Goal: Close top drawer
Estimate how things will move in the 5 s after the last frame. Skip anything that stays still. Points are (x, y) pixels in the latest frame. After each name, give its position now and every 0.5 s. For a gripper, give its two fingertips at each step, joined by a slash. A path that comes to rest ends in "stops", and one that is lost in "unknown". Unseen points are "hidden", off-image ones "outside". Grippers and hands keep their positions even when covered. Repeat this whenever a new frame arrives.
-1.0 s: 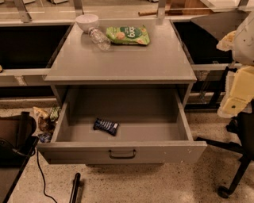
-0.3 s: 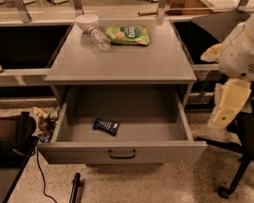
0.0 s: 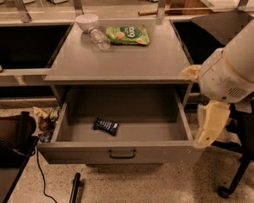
gray top drawer: (122, 127) (122, 127) (122, 127) (122, 127) (122, 127) (122, 127) (122, 127) (122, 127) (122, 121) (122, 114) (122, 111)
dark blue snack bar: (106, 126) (106, 126) (106, 126) (106, 126) (106, 126) (106, 126) (106, 126) (106, 126) (107, 121) (107, 112) (108, 108)
robot gripper: (180, 75)/(197, 146) (160, 112)/(172, 157) (155, 141)/(157, 153) (156, 151)/(157, 154) (158, 164)/(160, 168) (163, 172)/(165, 176) (169, 171)/(171, 175) (169, 160)/(174, 178) (169, 144)/(178, 187) (169, 139)/(178, 179) (172, 140)/(177, 162)

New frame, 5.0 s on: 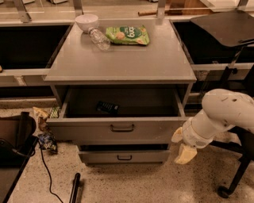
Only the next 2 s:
robot gripper: (172, 140)/(177, 162) (174, 140)/(175, 146) (175, 137)/(177, 140) (175, 133)/(176, 137) (174, 129)/(175, 136)

